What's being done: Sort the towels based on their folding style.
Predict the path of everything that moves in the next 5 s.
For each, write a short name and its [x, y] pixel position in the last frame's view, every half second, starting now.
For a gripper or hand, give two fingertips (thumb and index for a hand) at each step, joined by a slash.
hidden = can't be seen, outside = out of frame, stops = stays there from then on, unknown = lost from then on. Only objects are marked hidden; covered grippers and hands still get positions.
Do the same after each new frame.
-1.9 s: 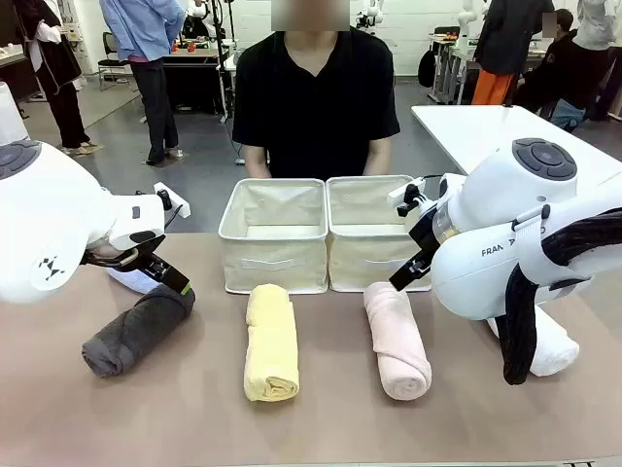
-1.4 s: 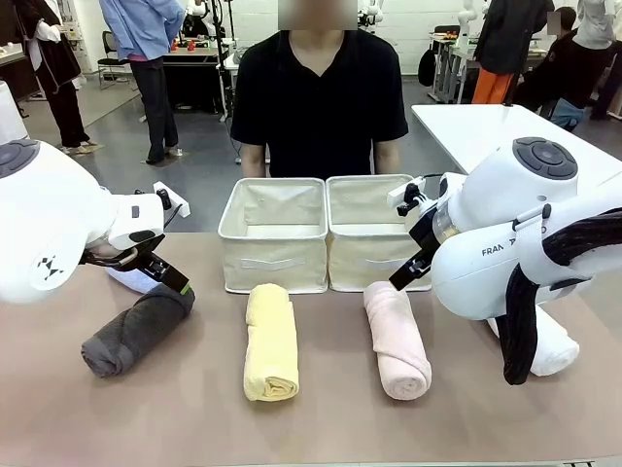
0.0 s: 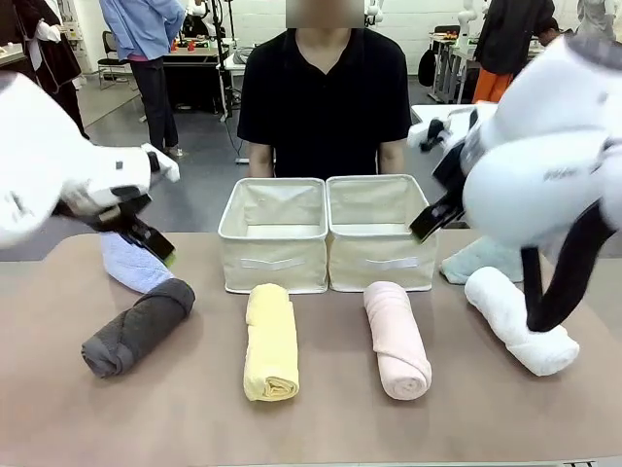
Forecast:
hand on the right: outside outside outside outside outside outside outside outside outside [363, 110]/[354, 115] [397, 245]/[434, 263]
robot's left gripper: [171, 263]/[139, 243] [113, 158]/[76, 136] [104, 143]/[65, 121] [97, 131]/[69, 118] outside outside outside outside outside outside outside
robot's right gripper: [451, 218]/[415, 240] [498, 146]/[451, 173] [499, 148]/[452, 174] [498, 143]/[461, 162] [567, 137]/[562, 128] [579, 141]/[576, 131] outside outside stops

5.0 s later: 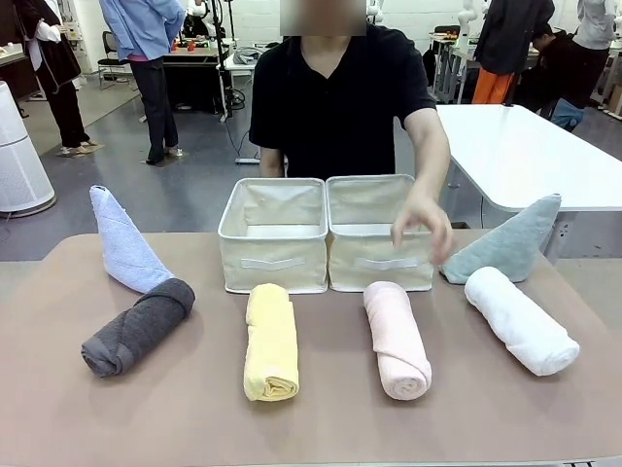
pink rolled towel: [398, 341] [398, 341] [401, 332] [381, 234] [369, 186] [371, 210] [371, 220] stops
hand on the right: [397, 245]/[434, 263] [373, 328]/[428, 348] [378, 317]/[432, 336] [373, 219]/[385, 241] [368, 171]/[356, 196] [364, 198]/[354, 223] [358, 209]/[352, 234] [340, 209]/[350, 232] [347, 214]/[362, 234] [354, 219]/[374, 236] [349, 218]/[366, 235]
robot's left gripper: outside outside outside outside [74, 163]/[35, 156] [96, 180]/[56, 175] [97, 180]/[55, 176] [130, 191]/[85, 193] [132, 201]/[87, 202] [123, 206]/[85, 207] [112, 206]/[104, 206]

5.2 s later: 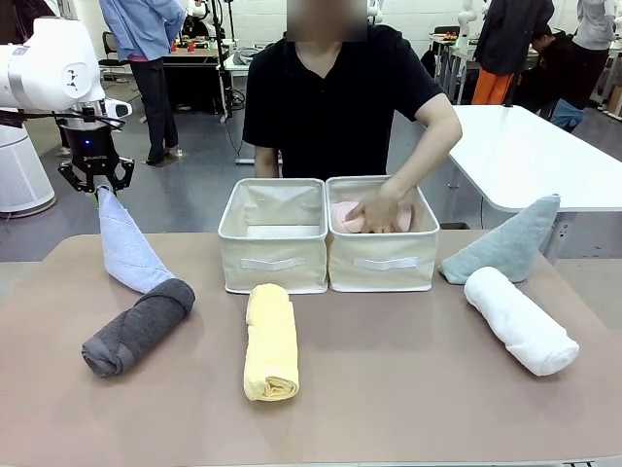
dark gray rolled towel: [138, 328] [138, 328] [138, 328] [138, 328] [138, 328] [138, 328] [138, 328] [138, 315] [182, 237] [275, 163] [337, 199]
lavender-blue triangular folded towel: [128, 247] [128, 247] [78, 208] [38, 177] [50, 174] [79, 160] [31, 177] hidden hidden hidden hidden
hand on the left: outside outside outside outside [279, 176]/[271, 189] [221, 197]/[197, 213] [175, 294]/[129, 302] [163, 311]/[114, 300] [195, 236]/[166, 240] [269, 165]/[273, 193] [335, 196]/[344, 217]
hand on the right: [347, 218]/[363, 234] [442, 139]/[461, 144] outside outside outside outside outside outside outside outside outside
robot's left gripper: [116, 205]/[101, 206] [111, 207]/[105, 208] [84, 156]/[78, 156] [35, 113]/[28, 113] [40, 118]/[33, 118] [138, 96]/[134, 94] [0, 108]/outside outside outside outside [113, 118]/[112, 115]

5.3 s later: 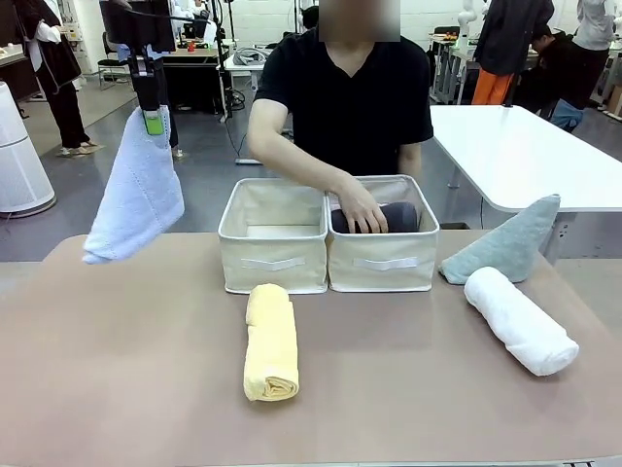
lavender-blue triangular folded towel: [137, 192] [138, 181] [187, 168] [257, 172] [266, 171] [275, 170] [280, 187] [285, 208] [286, 218] [288, 228] [290, 238]
hand on the left: [375, 214]/[386, 232] [382, 225]/[388, 240] [397, 229]/[384, 242] [394, 219]/[380, 241] [393, 218]/[382, 239] [391, 218]/[385, 237] [392, 214]/[386, 231] [393, 209]/[386, 224] outside outside outside
robot's left gripper: [156, 133]/[156, 131] [152, 126]/[152, 124] [207, 111]/[208, 107] [288, 123]/[290, 119] [302, 127]/[304, 123] [300, 126]/[302, 122] [304, 146]/[308, 142] [307, 174]/[311, 171] [300, 198]/[304, 194] [297, 224]/[300, 220] [292, 232]/[304, 211]

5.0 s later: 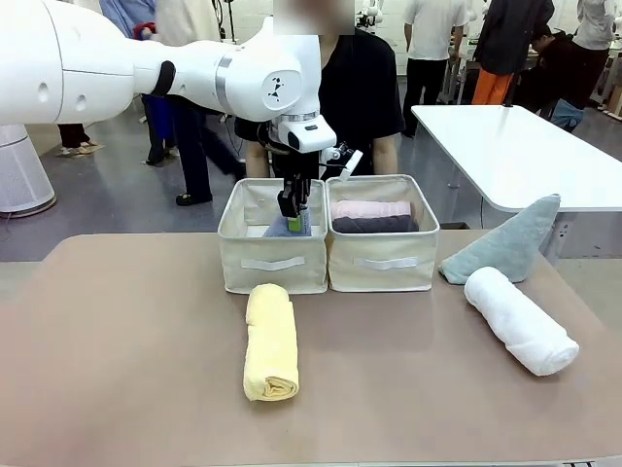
white rolled towel: [522, 322] [522, 322] [522, 322] [522, 322] [521, 323] [515, 290] [449, 180] [369, 199] [373, 238] hidden hidden
hand on the right: outside outside [399, 124]/[395, 131] [447, 192]/[464, 202] [485, 284]/[526, 282] [483, 279]/[531, 271] [466, 175]/[453, 213] [369, 181]/[358, 203] [374, 227]/[372, 245] [359, 231]/[375, 248] [347, 233]/[372, 248]
robot's left gripper: [292, 232]/[304, 211] [291, 232]/[302, 215] [288, 228]/[301, 206] [286, 216]/[299, 193] [268, 167]/[274, 144] [132, 136]/[137, 115] [115, 143]/[121, 121] [116, 142]/[122, 120] [19, 120]/[36, 102] outside/[5, 118] outside

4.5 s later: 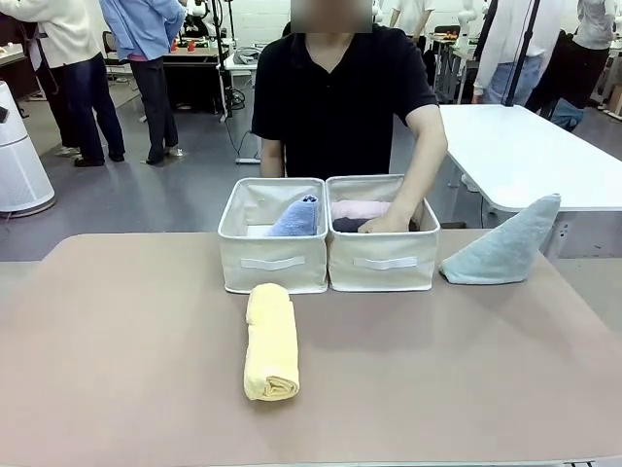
hand on the left: outside outside outside outside outside outside outside outside [304, 149]/[305, 163] [276, 201]/[268, 220] [296, 305]/[252, 334]
hand on the right: [359, 231]/[375, 248] [347, 233]/[372, 248] [350, 146]/[348, 164] outside outside outside outside outside outside outside outside
robot's right gripper: outside outside outside outside/[619, 154] [577, 148]/[578, 168] [569, 126]/[569, 150] [550, 141]/[561, 166] [551, 173]/[570, 194] [550, 173]/[568, 193] [542, 178]/[566, 197] [537, 191]/[560, 205]

